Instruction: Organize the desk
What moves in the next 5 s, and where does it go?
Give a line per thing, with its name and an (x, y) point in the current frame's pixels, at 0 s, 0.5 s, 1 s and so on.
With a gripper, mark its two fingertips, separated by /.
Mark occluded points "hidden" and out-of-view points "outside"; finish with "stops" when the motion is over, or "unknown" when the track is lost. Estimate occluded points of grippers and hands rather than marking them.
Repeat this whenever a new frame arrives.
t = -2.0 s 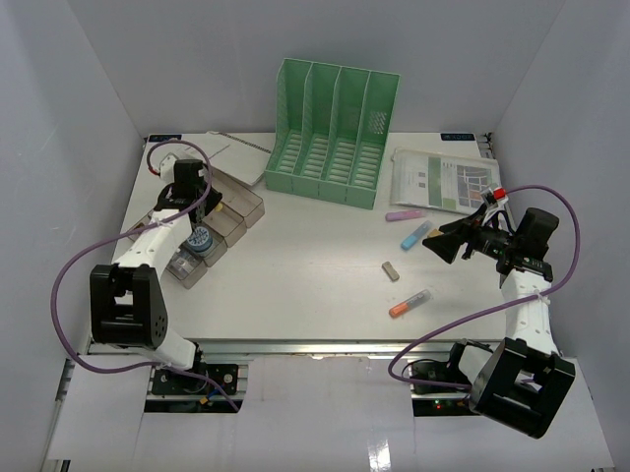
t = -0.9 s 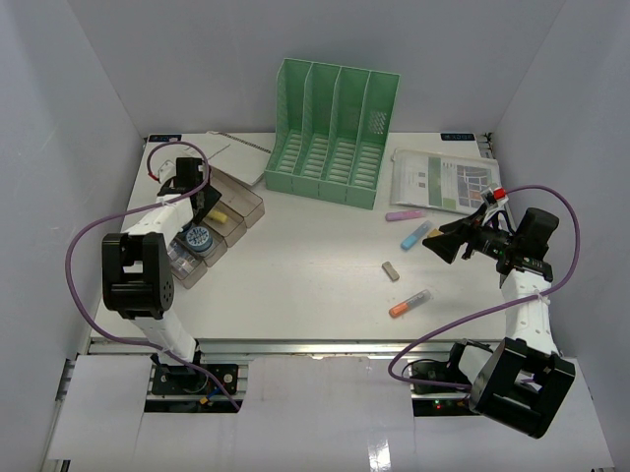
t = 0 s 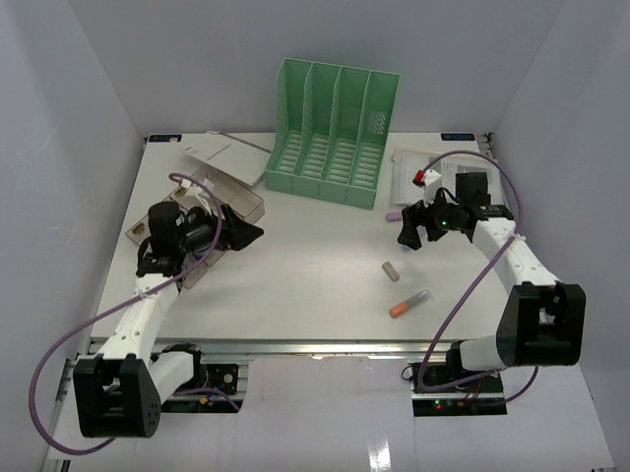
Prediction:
pink highlighter: (405, 215) (405, 215) (405, 216) (403, 218) (386, 224) (370, 229) (300, 221) (227, 204) (213, 208) hidden hidden
small tan eraser: hidden (434, 234) (434, 234) (435, 236) (438, 245) (441, 254) hidden (442, 256) stops
robot's left gripper: (243, 227)/(262, 230) (238, 233)/(259, 241) (235, 232)/(257, 240) (236, 231)/(258, 239) (246, 234)/(263, 238) (279, 248)/(293, 248) (222, 224)/(251, 228) (185, 237)/(217, 236) (184, 238)/(217, 236) (194, 238)/(225, 238) (254, 250)/(274, 251)
robot's right gripper: (399, 240)/(421, 224) (399, 232)/(404, 208) (400, 228)/(403, 207) (400, 232)/(402, 215) (399, 229)/(400, 222) (375, 227)/(377, 220) (294, 222)/(295, 215) (220, 212)/(223, 205) (207, 203)/(211, 197) (202, 217)/(217, 195) (287, 200)/(295, 168)

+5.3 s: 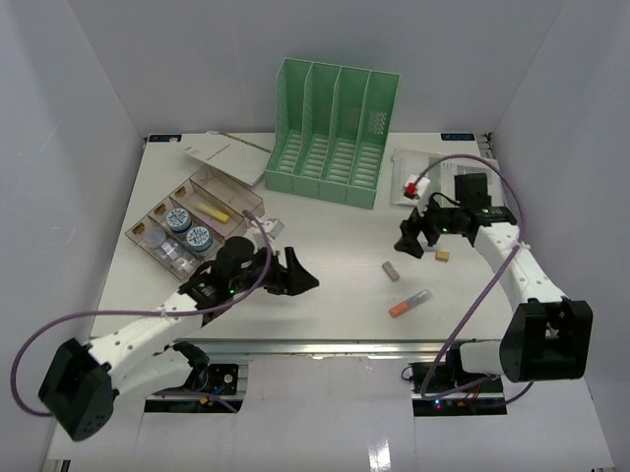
orange highlighter: (409, 304) (409, 304) hidden hidden hidden (332, 283) (282, 254) (232, 224) (211, 215) hidden hidden
robot's left gripper: (300, 278)/(318, 281) (372, 288)/(391, 309) (401, 294)/(415, 319) (402, 298)/(407, 306) (377, 299)/(382, 307) (311, 258)/(319, 262) (226, 213)/(233, 208) (210, 212)/(215, 206) (204, 219)/(221, 196) (236, 206)/(258, 196) (253, 233)/(269, 239)
robot's right gripper: (392, 246)/(405, 222) (419, 265)/(437, 247) (426, 261)/(444, 246) (431, 257)/(451, 241) (429, 258)/(447, 243) (428, 258)/(447, 243) (428, 258)/(446, 243) (428, 259)/(446, 244) (428, 259)/(446, 244) (435, 266)/(447, 242) (420, 259)/(424, 232)

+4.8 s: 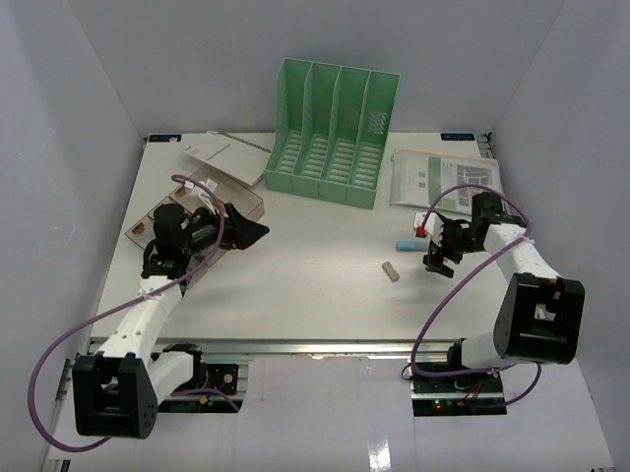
blue highlighter: (416, 246) (416, 246) (414, 243) (392, 227) (374, 237) (352, 236) (325, 234) (208, 214) (208, 210) (213, 218) hidden
robot's left gripper: (249, 225)/(267, 228) (254, 233)/(270, 240) (279, 252)/(290, 249) (331, 232)/(345, 222) (357, 221)/(368, 214) (357, 218)/(361, 216) (315, 214)/(320, 212) (196, 203)/(199, 198) (193, 202)/(200, 192) (194, 197)/(207, 182) (248, 221)/(260, 217)
robot's right gripper: (426, 268)/(431, 239) (413, 259)/(415, 238) (412, 250)/(413, 244) (383, 231)/(386, 225) (366, 236)/(370, 231) (358, 235)/(362, 230) (362, 237)/(372, 215) (386, 252)/(397, 231) (396, 246)/(407, 226) (405, 242)/(420, 222) (412, 215)/(425, 190)

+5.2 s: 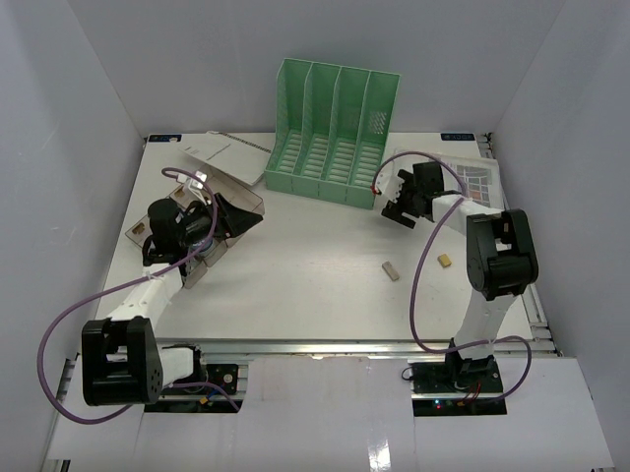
green highlighter: hidden hidden hidden (432, 202) (432, 202) (432, 202) (432, 202) (432, 202) (432, 203) (379, 213) (302, 216)
clear document pouch: (448, 184) (450, 179) (452, 175) (454, 170) (455, 168) (453, 171) stops
robot's left gripper: (249, 218)/(261, 217) (251, 217)/(262, 217) (254, 218)/(264, 218) (254, 219)/(264, 218) (255, 219)/(264, 218) (255, 220)/(265, 219) (255, 220)/(265, 219) (255, 221)/(265, 220) (252, 219)/(264, 220) (231, 216)/(251, 222) (185, 219)/(214, 216)
robot's right gripper: (403, 216)/(414, 190) (414, 197)/(416, 193) (428, 176)/(428, 176) (426, 175)/(426, 175) (419, 182)/(420, 181) (413, 206)/(429, 187) (427, 214)/(432, 188) (431, 223)/(422, 198) (427, 223)/(423, 215) (394, 239)/(392, 232) (291, 215)/(290, 208)

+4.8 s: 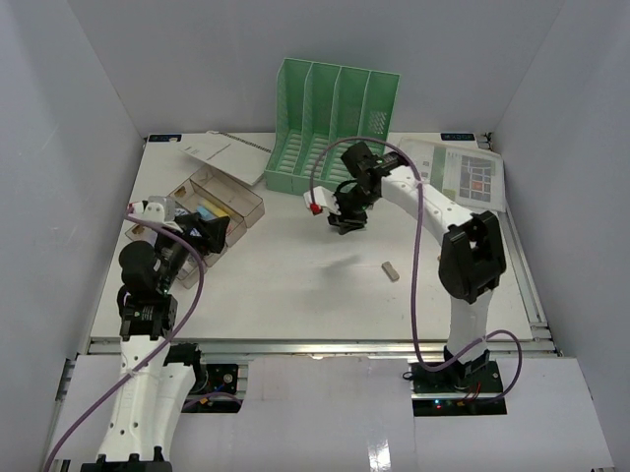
green highlighter: (348, 218) (250, 214) (217, 189) (216, 201) (224, 215) (227, 220) stops
robot's left gripper: (199, 213)/(227, 216) (170, 221)/(200, 215) (167, 221)/(197, 214) (169, 221)/(199, 214) (182, 217)/(215, 216) (240, 228)/(261, 231) (344, 258)/(367, 256) (375, 273)/(394, 272) (376, 271)/(397, 268) (379, 270)/(395, 268) (386, 269)/(386, 269)
robot's right gripper: (341, 233)/(339, 226) (238, 219)/(238, 211) (205, 184)/(209, 177) (204, 202)/(207, 196) (207, 211)/(217, 192) (332, 164)/(347, 138) (430, 245)/(453, 241) (456, 248)/(478, 248) stops

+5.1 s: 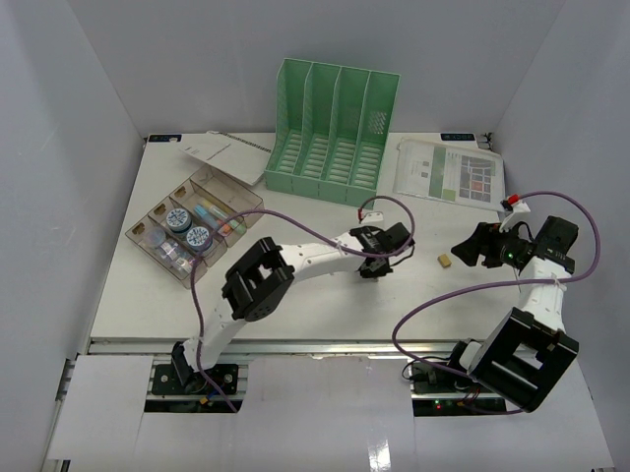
small tan eraser: (444, 261) (444, 261) (444, 261) (444, 261) hidden hidden hidden hidden hidden hidden (243, 203)
robot's left gripper: (372, 271)/(373, 271) (256, 216)/(257, 216) (232, 197)/(242, 191) (233, 198)/(256, 190) (234, 228)/(259, 235) (227, 225)/(254, 233) (208, 220)/(238, 226) (191, 218)/(224, 220) (189, 218)/(222, 220) (193, 219)/(225, 219) (206, 196)/(225, 185)
robot's right gripper: (453, 248)/(472, 246) (452, 248)/(471, 245) (448, 251)/(468, 247) (438, 270)/(462, 257) (443, 263)/(457, 255) (441, 261)/(446, 258) (355, 214)/(357, 208) (251, 198)/(253, 192) (233, 197)/(237, 189) (233, 203)/(243, 178) (333, 255)/(331, 227)

